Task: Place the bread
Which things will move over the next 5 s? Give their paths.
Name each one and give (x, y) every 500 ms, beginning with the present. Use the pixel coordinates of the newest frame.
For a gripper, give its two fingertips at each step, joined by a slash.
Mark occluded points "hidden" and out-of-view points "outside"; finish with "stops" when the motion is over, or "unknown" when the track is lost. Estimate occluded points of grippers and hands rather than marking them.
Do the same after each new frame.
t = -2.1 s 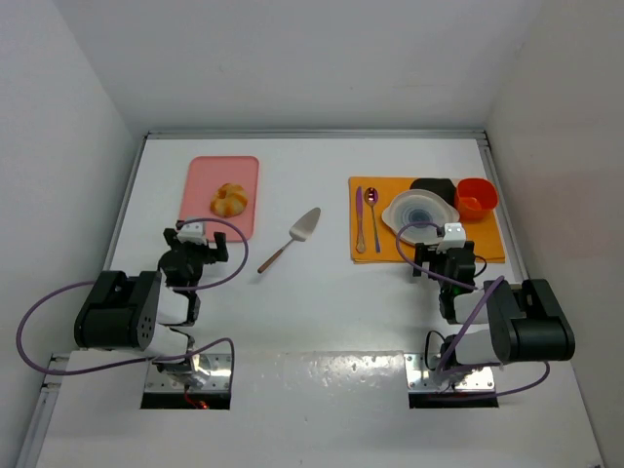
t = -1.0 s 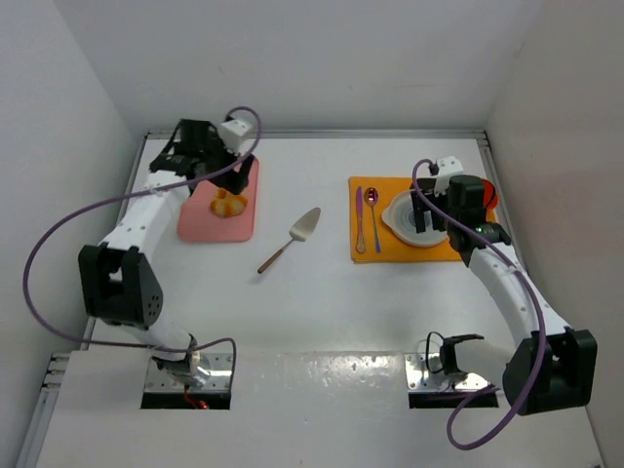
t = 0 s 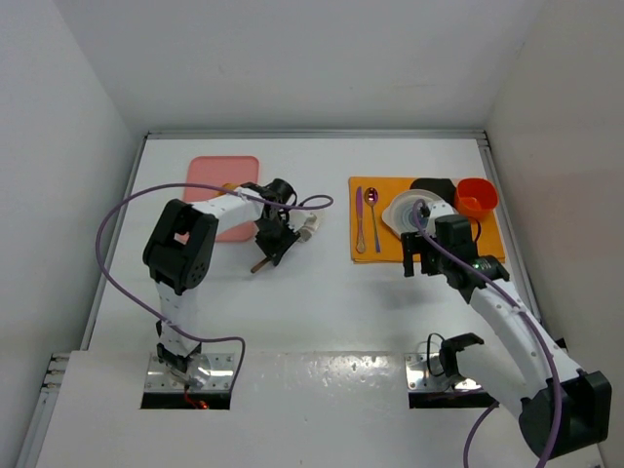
golden bread roll: (228, 200) (228, 200) (228, 200) (228, 200) (228, 200) (228, 200) (231, 200) (235, 199) (238, 198) (242, 192) (241, 166)
cake server with wooden handle: (292, 239) (254, 212) (196, 183) (182, 194) (185, 202) (193, 207) (202, 208) (212, 210) (219, 210) (222, 210) (223, 190)
robot's left gripper: (273, 260)/(278, 265) (262, 249)/(264, 251) (163, 212)/(165, 214) (151, 220)/(154, 221) (146, 226)/(148, 228) (152, 227)/(154, 230) (159, 233)/(160, 235) (177, 230)/(178, 232) (194, 232)/(196, 234) (205, 235)/(207, 236) (204, 226)/(206, 227)
robot's right gripper: (405, 262)/(439, 256) (399, 247)/(429, 241) (286, 178)/(310, 175) (252, 207)/(268, 207) (253, 210)/(262, 211) (256, 211)/(260, 212) (258, 212)/(258, 212) (258, 212)/(258, 212) (258, 212)/(258, 212) (257, 211)/(258, 211) (252, 211)/(262, 212)

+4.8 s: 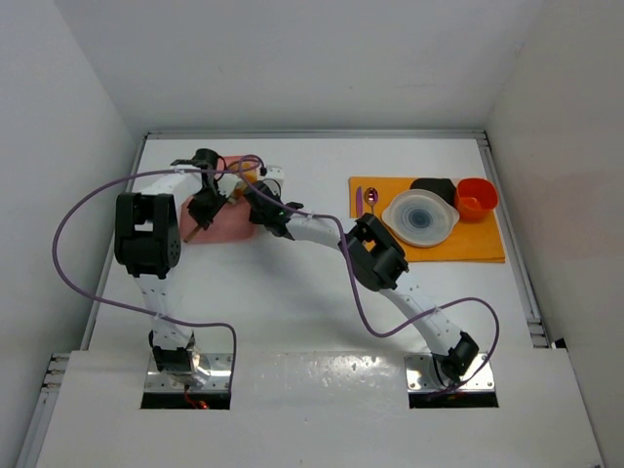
golden bread roll: (242, 178) (240, 152) (278, 140) (348, 177) (392, 208) (403, 208) (414, 218) (418, 225) (414, 222) stops
cake server with wooden handle: (223, 200) (223, 179) (256, 164) (319, 193) (359, 220) (371, 217) (383, 218) (388, 217) (391, 190) (329, 190) (269, 239)
robot's left gripper: (205, 227)/(207, 228) (206, 213)/(208, 214) (225, 180)/(227, 182) (304, 212)/(305, 214) (334, 230)/(335, 232) (348, 225)/(349, 227) (364, 218)/(365, 221) (365, 222)/(365, 224) (360, 193)/(361, 196) (317, 178)/(318, 181) (242, 281)/(243, 283)
robot's right gripper: (255, 211)/(258, 211) (262, 208)/(277, 209) (338, 185)/(355, 188) (407, 214)/(424, 218) (423, 243)/(439, 248) (422, 247)/(436, 253) (426, 251)/(441, 258) (433, 251)/(449, 257) (434, 251)/(450, 257) (434, 247)/(449, 253) (428, 268)/(455, 282)

